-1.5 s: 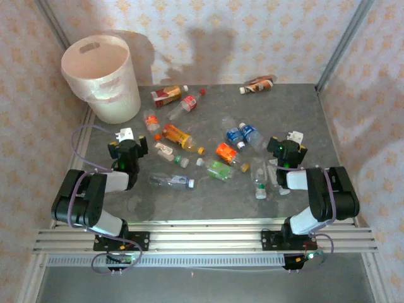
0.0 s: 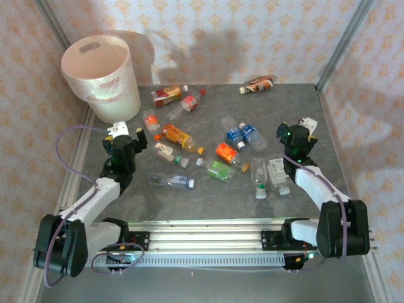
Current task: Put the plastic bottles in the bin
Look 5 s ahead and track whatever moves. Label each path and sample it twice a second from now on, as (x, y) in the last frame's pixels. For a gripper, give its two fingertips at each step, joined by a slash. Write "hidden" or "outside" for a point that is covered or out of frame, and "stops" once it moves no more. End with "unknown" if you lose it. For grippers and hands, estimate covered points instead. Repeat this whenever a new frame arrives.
clear bluish bottle with white cap: (171, 181) (171, 181) (171, 181) (171, 181) (172, 187) (162, 151) (150, 104) (143, 76) hidden hidden hidden
white bin: (103, 79) (103, 79) (103, 79) (103, 79) (103, 79) (103, 79) (103, 79) (103, 79) (103, 79) (106, 80) (111, 81)
robot's left gripper: (113, 136)/(137, 130) (128, 159)/(146, 145) (147, 183)/(158, 163) (154, 187)/(162, 169) (154, 189)/(160, 175) (150, 180)/(156, 171) (130, 109)/(139, 101) (94, 46)/(105, 37) (73, 40)/(81, 30) (83, 51)/(92, 42) (92, 66)/(99, 58)
robot's right gripper: (286, 125)/(307, 135) (283, 146)/(304, 158) (280, 147)/(301, 160) (278, 147)/(299, 159) (276, 151)/(297, 162) (279, 147)/(300, 159) (284, 127)/(303, 141) (282, 125)/(299, 139) (283, 127)/(300, 141) stops

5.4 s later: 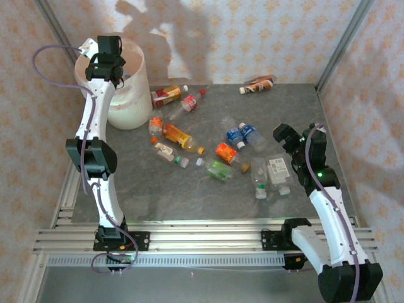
clear bottle with green neck band: (259, 177) (259, 177) (259, 177) (259, 177) (259, 177) (260, 175) (258, 162) (244, 138) (228, 125) (220, 127) (214, 130)
robot's left gripper: (100, 69)/(110, 58) (104, 68)/(120, 52) (107, 63)/(127, 45) (131, 94)/(150, 80) (130, 107)/(149, 94) (132, 112)/(150, 99) (141, 118)/(158, 105) (179, 116)/(194, 108) (208, 122)/(222, 116) (211, 117)/(226, 113) (212, 118)/(222, 116)
robot's right gripper: (281, 128)/(298, 143) (278, 133)/(295, 147) (277, 161)/(298, 172) (252, 175)/(272, 182) (252, 186)/(267, 191) (252, 184)/(265, 187) (254, 178)/(262, 179) (239, 149)/(246, 149) (222, 136)/(228, 135) (214, 142)/(220, 140) (213, 142)/(226, 137)

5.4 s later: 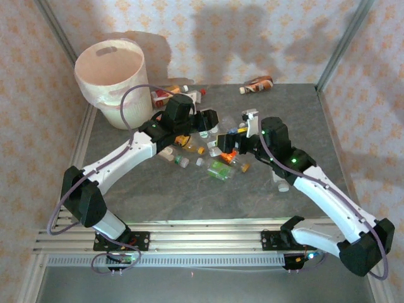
clear bottle with green neck band: (209, 132) (180, 107) (151, 82) (122, 57) (98, 54) (95, 58) hidden hidden hidden hidden hidden
robot's left gripper: (205, 119)/(216, 117) (181, 113)/(192, 109) (140, 87)/(153, 81) (101, 52)/(117, 46) (68, 44)/(81, 34) (77, 59)/(88, 52) (68, 69)/(82, 59) (68, 70)/(87, 56) (86, 57)/(108, 39) (129, 101)/(148, 83) (147, 143)/(163, 124)
robot's right gripper: (219, 136)/(238, 131) (244, 125)/(267, 131) (245, 131)/(268, 138) (246, 129)/(269, 136) (247, 128)/(269, 135) (256, 128)/(279, 136) (255, 133)/(278, 141) (257, 135)/(280, 144) (258, 134)/(280, 144) (253, 130)/(275, 139) (246, 129)/(268, 136)

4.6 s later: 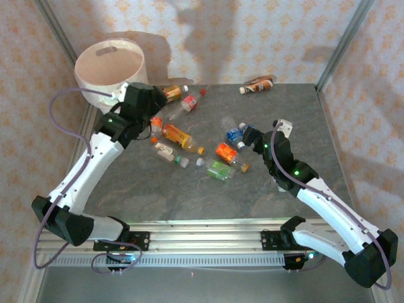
bottle with cream label and green band: (170, 154) (170, 154) (170, 154) (169, 155) (169, 158) (168, 158) (170, 147) (159, 121) (128, 81) (109, 50) hidden
robot's left gripper: (138, 113)/(156, 94) (149, 146)/(165, 129) (152, 153)/(168, 138) (151, 158)/(166, 146) (155, 161)/(168, 152) (159, 156)/(169, 151) (161, 143)/(171, 138) (149, 110)/(161, 105) (114, 81)/(127, 74) (86, 37)/(99, 28) (79, 38)/(90, 30)
robot's right gripper: (252, 129)/(274, 137) (246, 130)/(268, 137) (245, 130)/(267, 137) (245, 132)/(268, 138) (245, 131)/(267, 138) (245, 132)/(267, 139) (241, 130)/(263, 136) (241, 130)/(263, 135) (245, 130)/(266, 137) stops

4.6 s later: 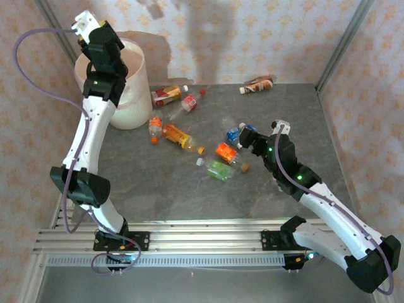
square clear bottle with white label: (281, 171) (281, 171) (281, 171) (281, 171) (281, 171) (281, 171) (280, 171) (272, 171) (265, 172) stops
robot's left gripper: (85, 35)/(98, 26) (84, 45)/(95, 38) (98, 65)/(108, 60) (101, 68)/(116, 60) (108, 69)/(125, 58) (112, 49)/(132, 36) (133, 58)/(154, 48) (132, 69)/(153, 60) (132, 71)/(154, 62) stops
robot's right gripper: (247, 130)/(268, 137) (248, 130)/(269, 137) (247, 131)/(269, 137) (245, 133)/(267, 139) (255, 142)/(278, 148) (272, 160)/(295, 167) (277, 165)/(300, 173) (265, 167)/(286, 177) (259, 168)/(280, 177) (255, 172)/(275, 180) (252, 178)/(274, 182)

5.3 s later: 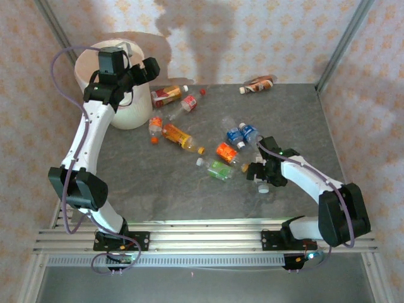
square clear bottle with white label: (263, 172) (264, 169) (262, 148) (245, 137) (225, 133) (217, 133) (212, 130) (203, 124) (185, 100) (155, 65) (120, 45)
robot's left gripper: (133, 74)/(154, 65) (134, 76)/(155, 66) (163, 74)/(183, 68) (199, 109)/(217, 105) (210, 125)/(227, 123) (212, 124)/(221, 123) (207, 120)/(217, 119) (197, 117)/(207, 115) (178, 94)/(190, 92) (145, 62)/(159, 58) (99, 38)/(114, 31)
robot's right gripper: (253, 177)/(275, 180) (256, 174)/(272, 177) (259, 156)/(275, 161) (238, 143)/(253, 146) (218, 142)/(231, 141) (213, 144)/(227, 142) (213, 142)/(232, 138) (238, 132)/(259, 134) (251, 130)/(273, 137) (251, 131)/(273, 138) (254, 131)/(276, 138)

